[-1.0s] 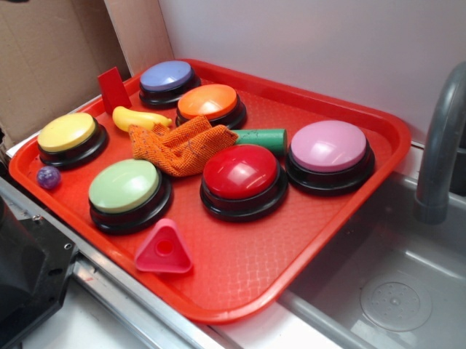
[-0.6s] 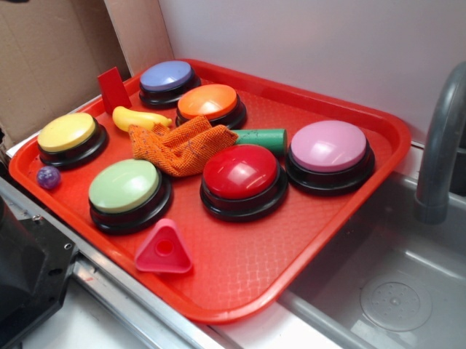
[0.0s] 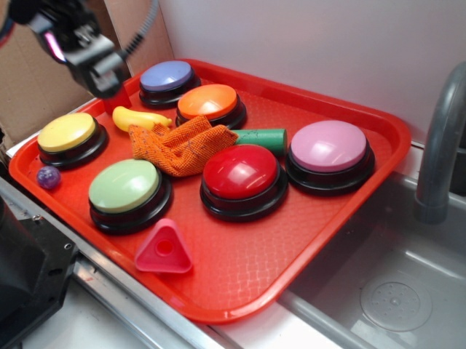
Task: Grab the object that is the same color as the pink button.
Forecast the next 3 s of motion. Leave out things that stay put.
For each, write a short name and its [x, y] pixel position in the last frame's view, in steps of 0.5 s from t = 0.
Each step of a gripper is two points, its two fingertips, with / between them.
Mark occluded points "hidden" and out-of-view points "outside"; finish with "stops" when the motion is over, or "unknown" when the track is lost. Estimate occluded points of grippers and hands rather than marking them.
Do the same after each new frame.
pink triangular block: [164, 250] [164, 250] [164, 250] [164, 250] [160, 252] [154, 187] [151, 148]
robot's right gripper: [75, 55]/[108, 79] [137, 124]/[169, 157] [159, 180]/[188, 219] [170, 214]/[195, 257] [171, 226]/[184, 249] [162, 187]/[177, 202] [148, 77]/[169, 86]

